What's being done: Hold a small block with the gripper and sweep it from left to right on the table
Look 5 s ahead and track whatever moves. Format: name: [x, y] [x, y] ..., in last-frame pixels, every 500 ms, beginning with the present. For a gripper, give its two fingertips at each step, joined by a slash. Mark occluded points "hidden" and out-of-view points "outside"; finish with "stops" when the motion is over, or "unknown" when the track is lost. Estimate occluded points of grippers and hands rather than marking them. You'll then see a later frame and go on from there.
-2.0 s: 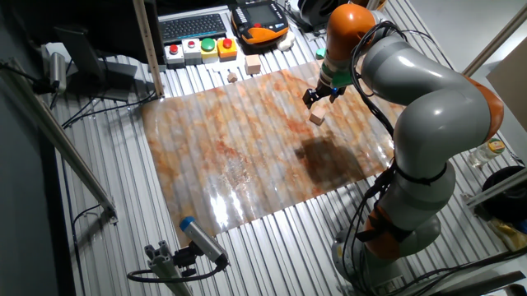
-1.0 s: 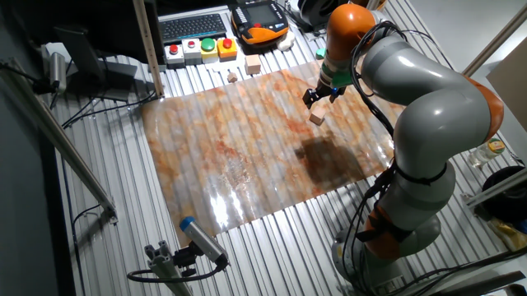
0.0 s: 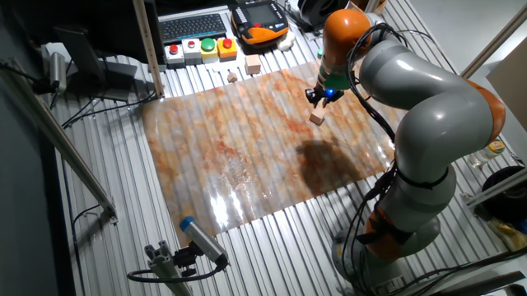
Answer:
gripper: [314, 106]/[322, 105] [318, 105]/[318, 105] [318, 106]/[318, 106] [318, 106]/[318, 106] [318, 106]/[318, 106] [319, 99]/[319, 99] [320, 88]/[320, 88] [321, 87]/[321, 87] [320, 94]/[320, 94] stops

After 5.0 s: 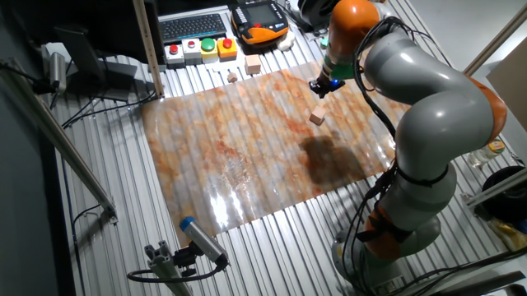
gripper: [320, 96]/[320, 96] [320, 96]/[320, 96] [320, 96]/[320, 96] [320, 96]/[320, 96] [319, 96]/[320, 96] [317, 94]/[323, 94] [315, 95]/[327, 94] [314, 98]/[325, 98] [314, 100]/[330, 101] [314, 103]/[330, 107] [314, 105]/[329, 108]

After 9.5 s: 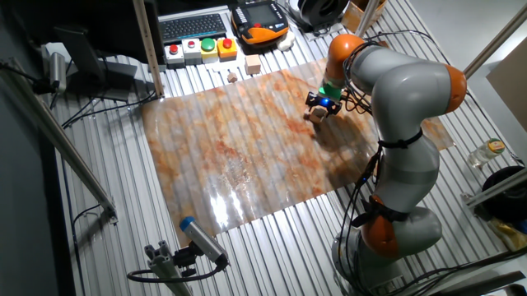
gripper: [309, 110]/[324, 115] [309, 110]/[324, 115] [311, 111]/[322, 115] [311, 111]/[321, 114] [311, 112]/[321, 114] [310, 112]/[321, 114] [309, 113]/[320, 115] [307, 115]/[317, 117] [306, 115]/[316, 118] stops

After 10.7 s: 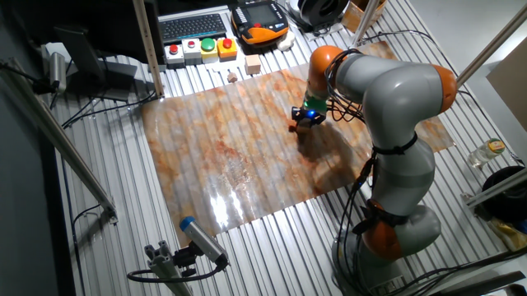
small wooden block: [303, 126] [302, 125] [301, 125] [299, 125] [298, 125] [296, 125] [295, 125] [293, 126] [291, 126] [289, 127] [287, 129]
gripper: [297, 123]/[307, 126] [295, 123]/[306, 125] [294, 123]/[305, 125] [292, 123]/[303, 125] [291, 123]/[301, 125] [289, 123]/[300, 126] [287, 124]/[298, 126] [286, 124]/[296, 126] [284, 124]/[295, 127] [283, 125]/[293, 128] [280, 127]/[290, 130]

